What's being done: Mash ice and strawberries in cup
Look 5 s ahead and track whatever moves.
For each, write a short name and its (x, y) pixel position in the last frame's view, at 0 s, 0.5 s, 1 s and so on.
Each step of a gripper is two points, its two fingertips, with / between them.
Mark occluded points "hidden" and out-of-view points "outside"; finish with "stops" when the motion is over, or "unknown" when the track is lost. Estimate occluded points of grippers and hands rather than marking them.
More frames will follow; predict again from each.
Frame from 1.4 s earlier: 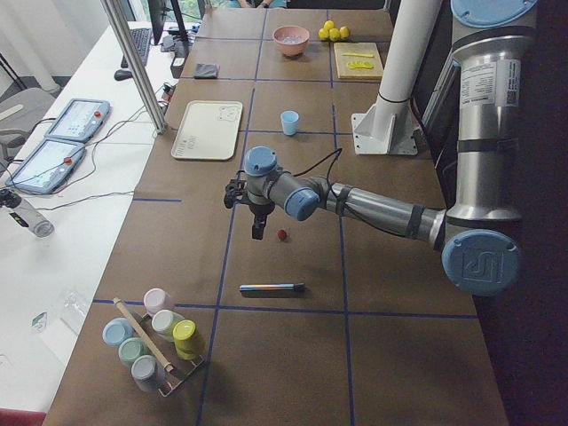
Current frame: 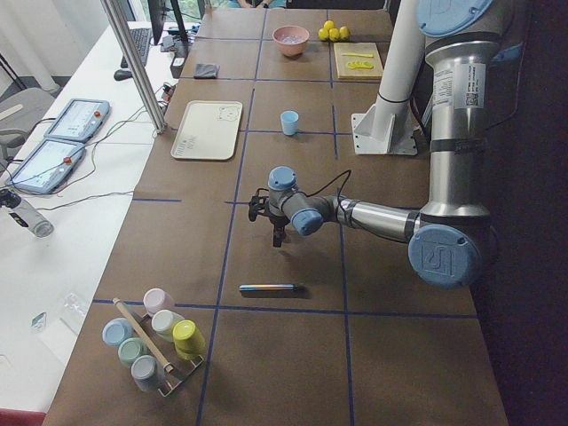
red strawberry: (282, 234) (277, 211) (273, 187) (272, 163) (283, 134) hidden hidden hidden hidden hidden hidden
robot's left gripper: (278, 247)/(281, 227) (280, 241)/(281, 233) (279, 226)/(281, 219) (270, 177)/(271, 170) (282, 138)/(282, 132) (289, 121)/(289, 116) (290, 117)/(290, 112) (291, 120)/(290, 106) (285, 134)/(286, 120) (262, 166)/(268, 150) (254, 225)/(262, 204)

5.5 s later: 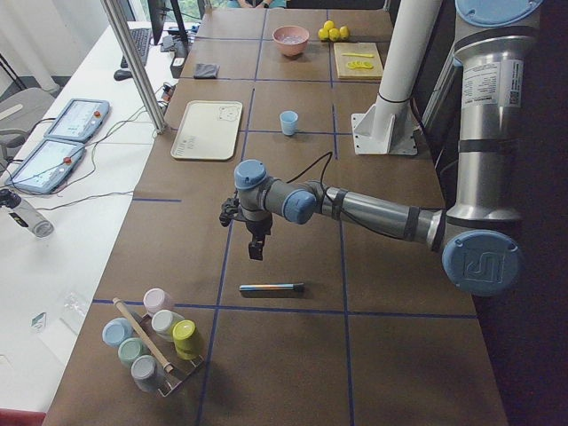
steel muddler with black tip: (272, 288) (272, 288) (272, 288) (272, 288) (272, 288) (272, 288) (272, 286) (271, 283) (260, 265) (254, 216) (250, 154)
robot's left gripper: (260, 260)/(268, 237) (258, 286)/(265, 262) (258, 296)/(263, 273) (259, 298)/(262, 276) (259, 298)/(262, 276) (260, 295)/(263, 275) (262, 293)/(263, 281) (262, 293)/(263, 282) (249, 267)/(251, 260) (221, 205)/(226, 200) (210, 138)/(217, 135)

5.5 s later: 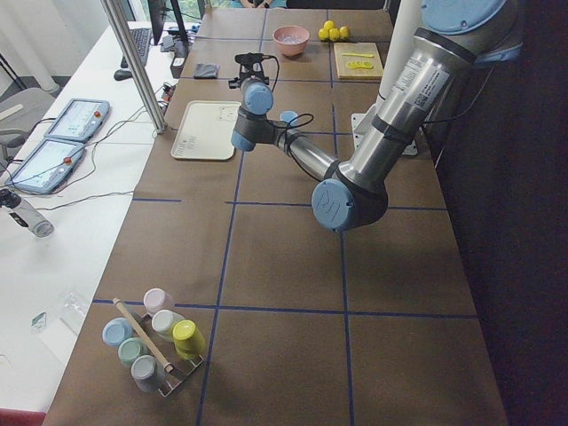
steel muddler with black tip: (246, 88) (266, 83) (281, 83) (287, 94) (288, 99) (284, 95) (279, 92) (273, 94) (266, 105) (259, 116) (254, 140)
robot's left gripper: (233, 85)/(240, 84) (268, 73)/(275, 72) (277, 75)/(284, 74) (286, 85)/(292, 85) (289, 94)/(295, 93) (290, 95)/(296, 94) (283, 87)/(289, 87) (272, 83)/(278, 81) (269, 82)/(275, 80) (256, 104)/(261, 101) (243, 129)/(248, 126)

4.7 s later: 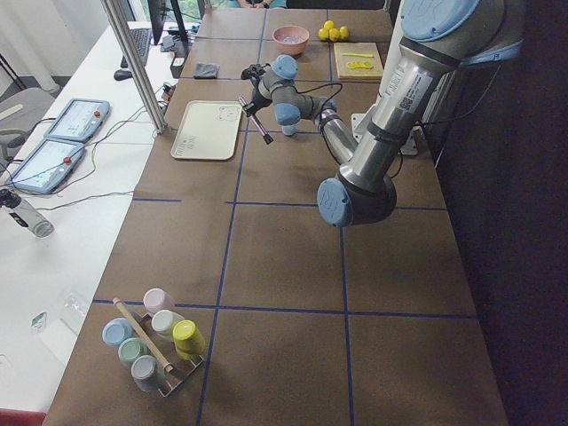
steel muddler with black tip: (256, 121) (253, 153) (257, 187) (265, 222) (269, 245) (271, 263) (273, 280) (274, 287) stops
robot's left gripper: (250, 113)/(255, 111) (242, 145)/(246, 141) (244, 195)/(247, 190) (256, 238)/(258, 232) (262, 270)/(262, 263) (262, 285)/(263, 278) (264, 292)/(265, 285) (263, 293)/(265, 285) (265, 290)/(269, 266) (251, 290)/(261, 265) (250, 305)/(261, 276)

